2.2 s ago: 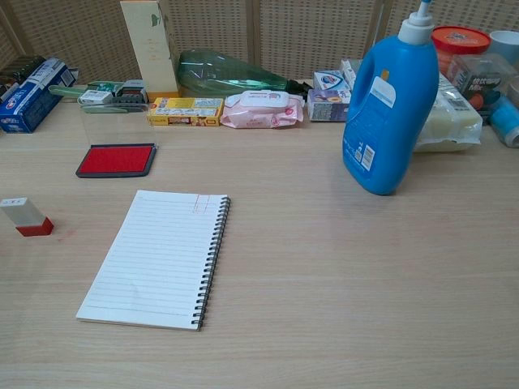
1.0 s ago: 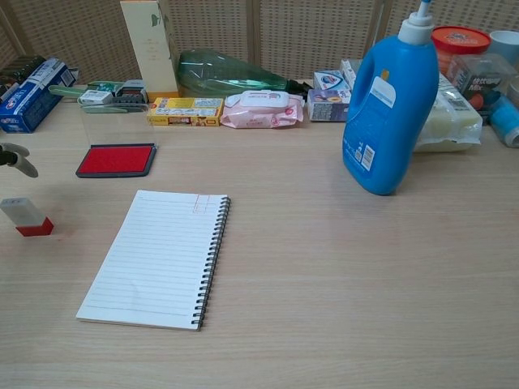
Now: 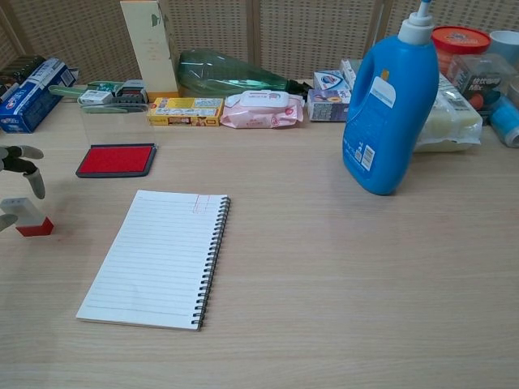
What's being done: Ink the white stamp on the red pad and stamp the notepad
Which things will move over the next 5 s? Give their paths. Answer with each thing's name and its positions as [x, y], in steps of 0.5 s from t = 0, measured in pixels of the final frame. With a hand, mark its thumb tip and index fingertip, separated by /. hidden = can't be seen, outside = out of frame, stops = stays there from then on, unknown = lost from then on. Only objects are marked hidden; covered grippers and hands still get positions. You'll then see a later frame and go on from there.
white stamp with red base: [28, 217] [28, 216] [27, 216] [24, 207] [22, 194] [22, 185] [31, 160] [54, 132] [72, 141] [99, 140] [114, 146]
grey five-fingered robot hand: [15, 217]/[41, 196] [17, 213]/[39, 200] [14, 210]/[33, 205] [11, 200]/[30, 196] [9, 186]/[28, 183] [10, 177]/[29, 174] [19, 152]/[37, 149] [43, 124]/[61, 121] [62, 134]/[78, 131] [89, 134]/[103, 130] [105, 141]/[119, 137]

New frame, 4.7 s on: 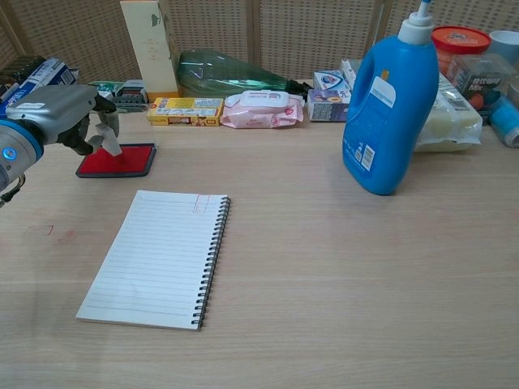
white stamp with red base: [110, 144] [117, 147] [118, 152] [120, 149] [129, 135] [160, 165] [182, 180] [192, 187] [192, 192] stops
grey five-fingered robot hand: [101, 139]/[116, 135] [109, 142]/[122, 139] [110, 148]/[124, 144] [112, 145]/[126, 142] [119, 130]/[134, 126] [149, 156]/[167, 156] [172, 171]/[189, 172] [183, 179]/[200, 180] [184, 185]/[200, 186] stops

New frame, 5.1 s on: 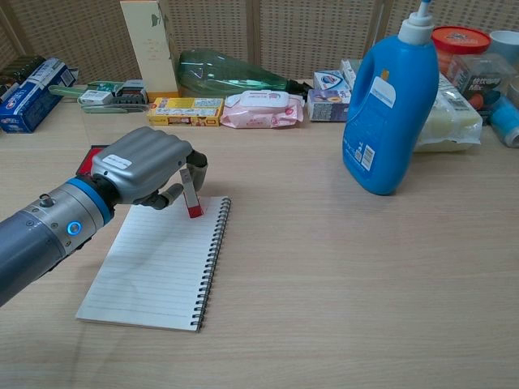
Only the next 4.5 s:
white stamp with red base: [191, 194] [182, 146] [85, 137] [47, 176] [44, 204] [45, 207] [54, 199] stops
grey five-fingered robot hand: [182, 187]/[197, 189] [170, 140]/[188, 140] [71, 133]/[90, 132] [32, 173]/[52, 169] [28, 204]/[46, 197] [29, 208]/[37, 197] [36, 196]/[47, 180] [23, 184]/[46, 154] [1, 171]/[34, 126] outside

